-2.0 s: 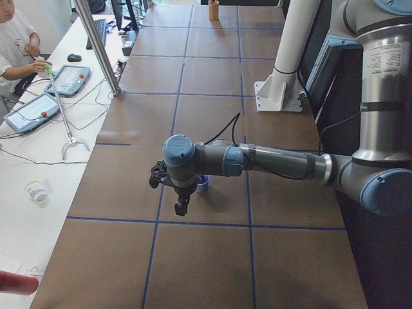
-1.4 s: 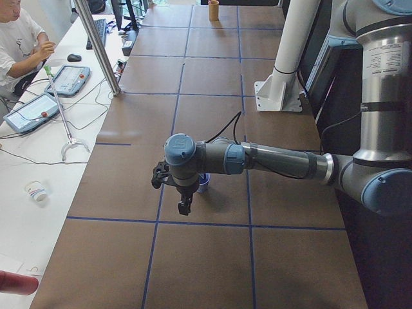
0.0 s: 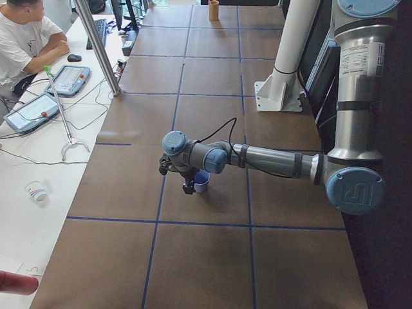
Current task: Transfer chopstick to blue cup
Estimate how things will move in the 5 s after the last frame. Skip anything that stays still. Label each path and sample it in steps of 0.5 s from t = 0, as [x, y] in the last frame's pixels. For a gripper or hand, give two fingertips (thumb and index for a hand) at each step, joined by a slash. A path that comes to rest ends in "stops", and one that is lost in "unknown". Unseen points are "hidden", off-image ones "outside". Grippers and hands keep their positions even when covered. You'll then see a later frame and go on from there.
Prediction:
blue cup: [202, 182] [202, 182] [202, 171] [203, 137] [204, 102] [204, 85] [205, 86] stops
hand on the left: [64, 43]/[68, 44] [63, 43]/[67, 44] [63, 42]/[67, 44] [63, 42]/[67, 44] [63, 42]/[67, 44] [62, 41]/[66, 42] [58, 38]/[63, 39] [55, 35]/[60, 36] [49, 30]/[53, 31] [38, 23]/[38, 23] [28, 16]/[24, 14]
robot's left gripper: [194, 191]/[198, 172] [194, 199]/[198, 182] [193, 178]/[194, 176] [191, 113]/[191, 113] [205, 91]/[205, 91] [205, 88]/[205, 87] [205, 90]/[205, 89] [206, 90]/[206, 89] [208, 92]/[207, 86] [209, 86]/[208, 73] [210, 85]/[208, 72]

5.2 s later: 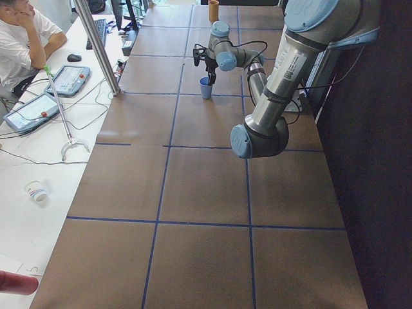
pink chopstick: [213, 3] [213, 3] [213, 3] [213, 3] hidden hidden hidden hidden [194, 6] [193, 22] [191, 39]
robot's left gripper: [210, 85]/[208, 72] [210, 85]/[208, 72] [210, 85]/[208, 72] [210, 86]/[208, 73] [211, 85]/[209, 72] [211, 84]/[209, 70] [211, 83]/[209, 70] [211, 84]/[209, 70] [210, 83]/[209, 70] [201, 81]/[199, 67] [194, 81]/[193, 66]
robot's right gripper: outside outside outside outside outside outside outside outside outside [183, 5]/[184, 5] [189, 37]/[189, 37]

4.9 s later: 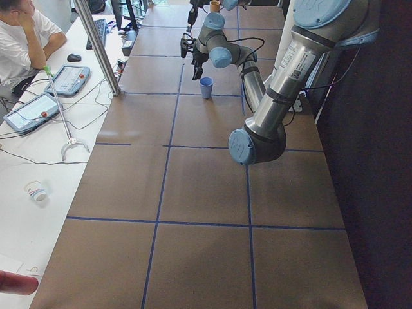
pink chopstick: [191, 39] hidden hidden [203, 73] hidden hidden hidden hidden [200, 75] stops
robot's left gripper: [194, 80]/[193, 66] [194, 82]/[194, 68] [195, 83]/[194, 68] [195, 83]/[194, 68] [194, 86]/[193, 72] [186, 106]/[189, 92] [171, 134]/[180, 120] [155, 173]/[168, 155] [156, 210]/[168, 188] [164, 211]/[172, 188] [170, 215]/[178, 192]
robot's right gripper: [188, 32]/[188, 32] [194, 49]/[194, 49] [196, 53]/[196, 53] [202, 61]/[203, 60] [197, 46]/[200, 44] [192, 24]/[193, 20] [197, 7]/[196, 2] outside outside outside [202, 2]/outside

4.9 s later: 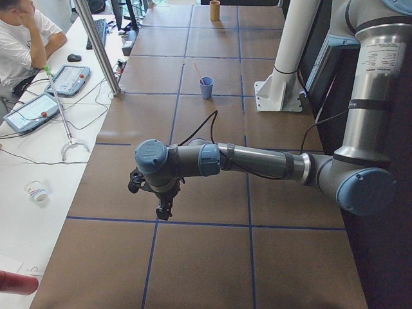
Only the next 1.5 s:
robot's left gripper: [170, 215]/[178, 191] [168, 222]/[177, 199] [175, 229]/[183, 206] [176, 232]/[184, 208]

